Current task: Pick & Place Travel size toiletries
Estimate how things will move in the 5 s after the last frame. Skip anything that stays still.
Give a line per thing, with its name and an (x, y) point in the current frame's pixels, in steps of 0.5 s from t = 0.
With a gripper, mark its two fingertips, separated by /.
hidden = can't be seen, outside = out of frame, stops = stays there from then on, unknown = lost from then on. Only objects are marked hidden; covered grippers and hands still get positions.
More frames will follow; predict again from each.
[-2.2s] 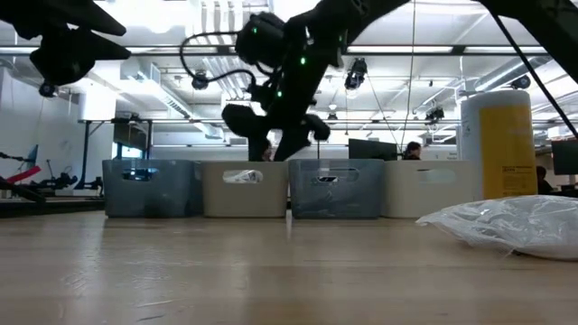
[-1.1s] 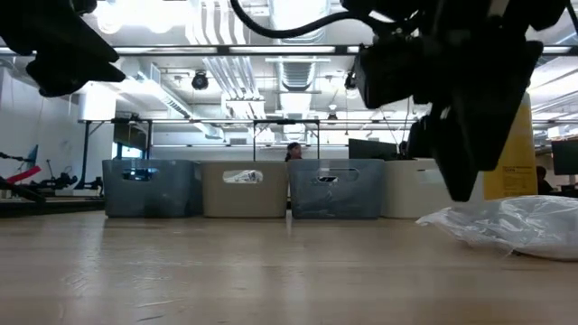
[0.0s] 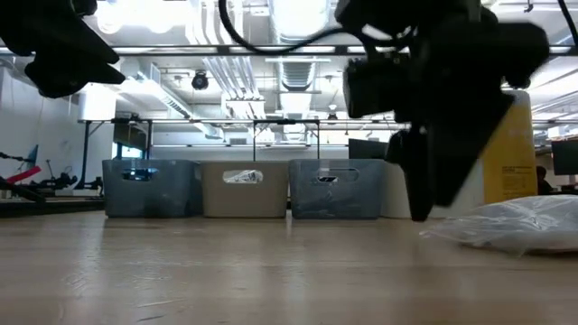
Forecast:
clear plastic bag with white contents: (524, 225) (534, 225) (541, 216) (460, 172) (310, 110) (241, 63) (240, 65) (240, 68) (240, 93) (239, 124) (256, 150)
robot's left gripper: (120, 75)/(115, 56) (118, 76)/(113, 56) (118, 77)/(113, 58) (118, 78)/(113, 59) (135, 64)/(133, 46) (170, 57)/(173, 35) (212, 63)/(217, 30) (227, 64)/(231, 44) (229, 70)/(229, 70) (234, 102)/(234, 102) (252, 146)/(252, 145)
robot's right gripper: (439, 202)/(419, 218) (495, 224)/(463, 242) (516, 232)/(501, 240) (452, 180)/(452, 180) (275, 89)/(275, 89) (252, 56)/(252, 56) (253, 59)/(253, 59) (249, 56)/(249, 56) (244, 42)/(255, 54) (275, 19)/(300, 36) (279, 24)/(307, 44)

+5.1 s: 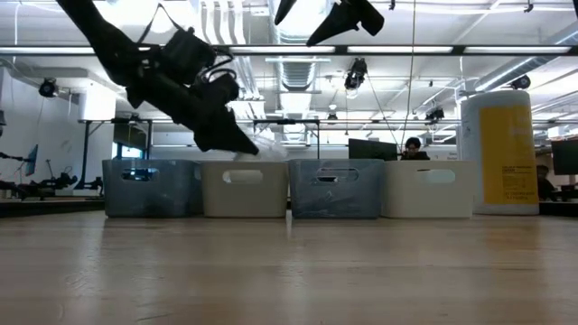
clear plastic bag with white contents: (259, 155) (254, 162) (248, 169) (244, 175) stops
robot's left gripper: (255, 150)/(255, 149) (238, 140)/(242, 135) (216, 48)/(218, 29) (187, 19)/outside (156, 12)/outside (128, 18)/outside (125, 19)/outside outside outside outside outside
robot's right gripper: (278, 24)/(307, 44) (290, 35)/(316, 51) (297, 19)/(319, 36) outside/(322, 27) outside/(360, 41) (432, 17)/(416, 68) (441, 50)/(428, 95) (440, 76)/(432, 113) (440, 79)/(432, 110) stops

